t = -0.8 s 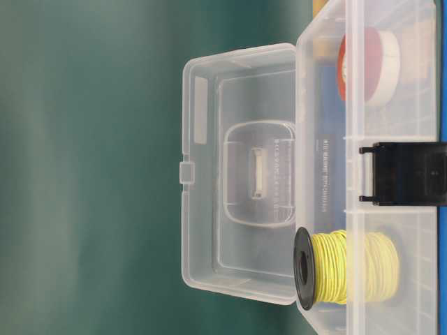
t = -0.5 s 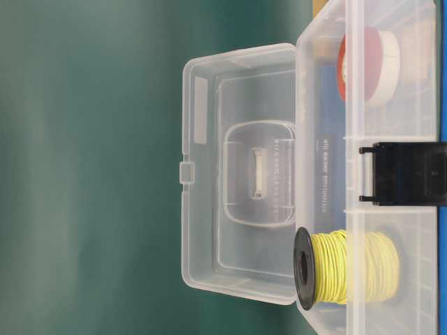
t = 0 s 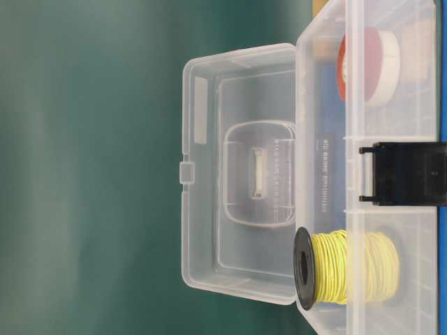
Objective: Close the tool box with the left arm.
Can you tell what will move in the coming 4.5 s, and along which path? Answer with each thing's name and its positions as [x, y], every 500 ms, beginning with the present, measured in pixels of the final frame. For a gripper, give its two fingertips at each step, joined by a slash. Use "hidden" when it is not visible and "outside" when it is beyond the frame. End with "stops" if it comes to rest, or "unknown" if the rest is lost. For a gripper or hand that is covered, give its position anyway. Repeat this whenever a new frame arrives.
translucent plastic toolbox lid: [239, 174] [239, 174] [239, 174] [234, 174] [227, 174] [221, 174] [249, 172] [287, 170] [297, 170] [297, 170]
black robot gripper: outside outside [186, 205]/[184, 209] [176, 207]/[176, 211] [163, 210]/[164, 214] [150, 212]/[153, 217] [141, 238]/[145, 244] [133, 270]/[137, 279] outside outside

